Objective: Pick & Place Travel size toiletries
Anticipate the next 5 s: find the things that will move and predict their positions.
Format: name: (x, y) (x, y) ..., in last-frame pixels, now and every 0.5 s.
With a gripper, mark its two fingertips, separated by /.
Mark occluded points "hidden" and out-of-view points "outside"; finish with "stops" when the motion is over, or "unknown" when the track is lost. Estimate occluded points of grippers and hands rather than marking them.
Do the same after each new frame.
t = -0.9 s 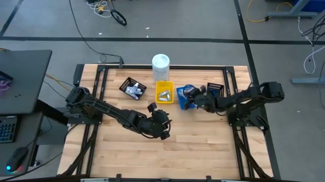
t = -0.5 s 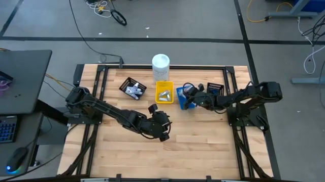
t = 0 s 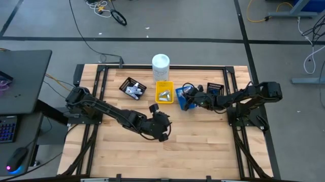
robot's left gripper: (169, 117)/(171, 122) (169, 116)/(171, 122) (169, 116)/(171, 122) (170, 116)/(171, 122) (170, 116)/(171, 122) (170, 116)/(172, 122) (148, 98)/(150, 104) (118, 81)/(121, 86) (124, 94)/(126, 99) (121, 103)/(121, 109) (125, 108)/(124, 114)
robot's right gripper: (182, 94)/(183, 93) (185, 94)/(186, 93) (180, 102)/(183, 99) (177, 106)/(180, 102) (177, 112)/(178, 107) (179, 117)/(179, 117) (198, 108)/(198, 108) (210, 102)/(210, 102) (212, 102)/(212, 102) (208, 113)/(208, 113) (207, 118)/(207, 118)

